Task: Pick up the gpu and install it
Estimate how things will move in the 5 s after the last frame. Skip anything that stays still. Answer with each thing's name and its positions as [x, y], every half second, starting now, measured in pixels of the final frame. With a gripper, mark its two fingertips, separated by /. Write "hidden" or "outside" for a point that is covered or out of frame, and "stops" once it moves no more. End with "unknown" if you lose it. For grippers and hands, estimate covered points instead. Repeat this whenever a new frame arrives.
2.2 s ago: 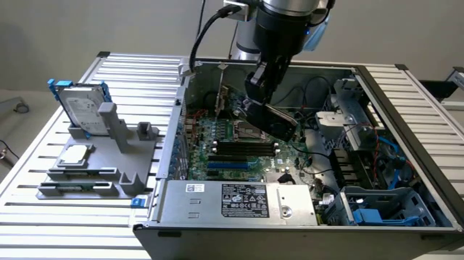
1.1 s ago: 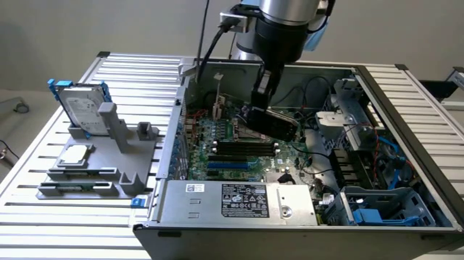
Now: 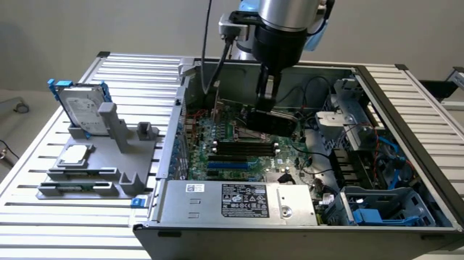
graphics card with black cooler: [256, 116] [255, 117] [254, 119] [253, 122] [252, 125] [251, 128] [250, 132] [248, 134] [245, 136] [242, 138] [239, 139]
gripper: [259, 111]/[258, 117] [258, 111]/[258, 116] [256, 112]/[257, 118] [256, 115]/[256, 121] [255, 119]/[256, 125] [254, 122]/[255, 128] [253, 125]/[254, 131] [252, 127]/[252, 134] [249, 129]/[250, 136] [245, 131]/[246, 137] [240, 132]/[240, 138]

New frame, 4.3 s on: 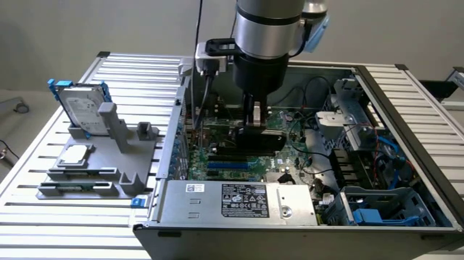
graphics card with black cooler: [244, 137] [241, 139] [238, 140] [235, 142] [234, 143] [233, 144] [232, 144] [231, 146] stops
gripper: [247, 130]/[248, 137] [243, 131]/[243, 138] [238, 133]/[238, 139] [238, 133]/[238, 140] [237, 135]/[237, 141] [236, 136]/[237, 143] [236, 137]/[236, 143] [234, 138]/[234, 145] [234, 139]/[234, 145] stops

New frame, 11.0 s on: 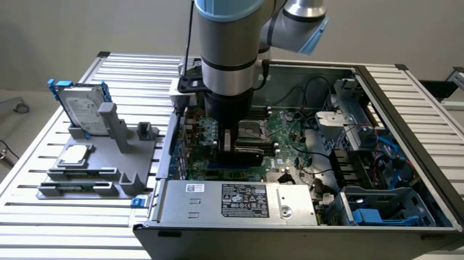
gripper: [227, 149]/[227, 155] [227, 149]/[227, 156] [226, 150]/[226, 156] [226, 150]/[226, 157] [226, 150]/[226, 157] [226, 147]/[226, 159] [226, 143]/[226, 155] [226, 138]/[226, 149] [226, 139]/[226, 142] stops

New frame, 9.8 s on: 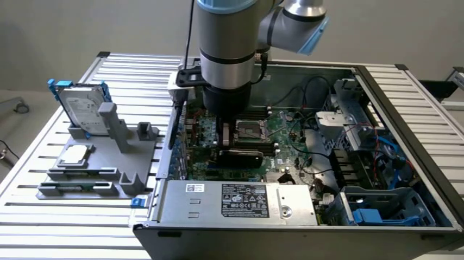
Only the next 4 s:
gripper: [225, 147]/[225, 147] [225, 147]/[225, 147] [225, 143]/[225, 143] [222, 142]/[222, 142] [214, 142]/[214, 142] [205, 140]/[205, 141] [202, 138]/[202, 138] [200, 136]/[200, 136] [199, 136]/[199, 136]

